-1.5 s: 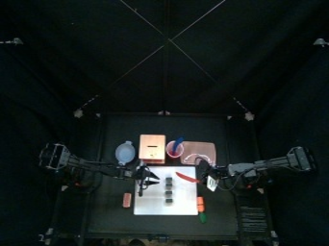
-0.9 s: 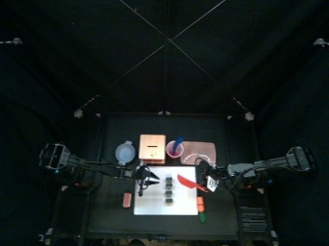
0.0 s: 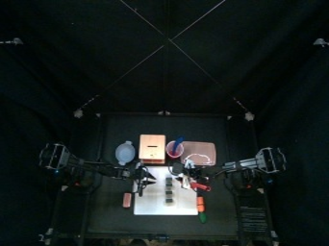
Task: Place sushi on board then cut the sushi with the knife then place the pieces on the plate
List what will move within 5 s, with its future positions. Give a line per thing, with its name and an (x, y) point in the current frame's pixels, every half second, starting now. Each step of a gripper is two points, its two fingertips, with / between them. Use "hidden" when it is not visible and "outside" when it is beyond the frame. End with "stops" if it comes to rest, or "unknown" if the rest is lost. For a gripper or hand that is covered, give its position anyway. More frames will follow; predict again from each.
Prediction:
sushi roll piece: (169, 180) (169, 180) (169, 180) (170, 180) (174, 177) hidden hidden (189, 159) stops
right gripper: (175, 179)/(177, 174) (171, 181)/(172, 175) (168, 183)/(168, 176) (169, 182)/(169, 177) (175, 177)/(175, 172) (184, 168)/(186, 163) (185, 164)/(187, 159) (186, 160)/(189, 155) (179, 170)/(181, 164) (170, 184)/(170, 177) (167, 189)/(167, 181)

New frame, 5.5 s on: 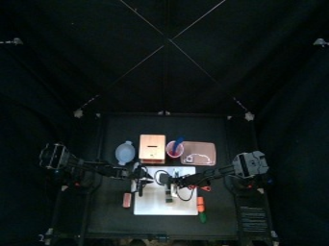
sushi roll piece: (169, 186) hidden hidden hidden (198, 157) stops
right gripper: (167, 189)/(167, 183) (176, 179)/(176, 174) (190, 163)/(193, 158) (194, 158)/(197, 153) (188, 162)/(191, 156) (172, 187)/(172, 179) (168, 197)/(167, 188) (168, 197)/(167, 191) (171, 192)/(170, 187) (184, 174)/(186, 170) (191, 168)/(193, 162)

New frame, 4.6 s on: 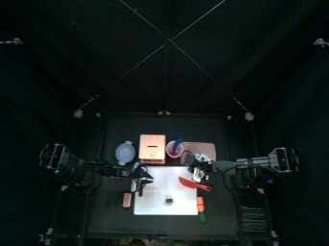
right gripper: (188, 170)/(190, 165) (192, 167)/(194, 162) (196, 164)/(199, 158) (191, 173)/(193, 166) (173, 198)/(172, 190) (171, 203)/(169, 194) (169, 205)/(167, 197) (173, 196)/(172, 191) (182, 175)/(184, 170) (184, 167)/(187, 163) (187, 160)/(189, 156)

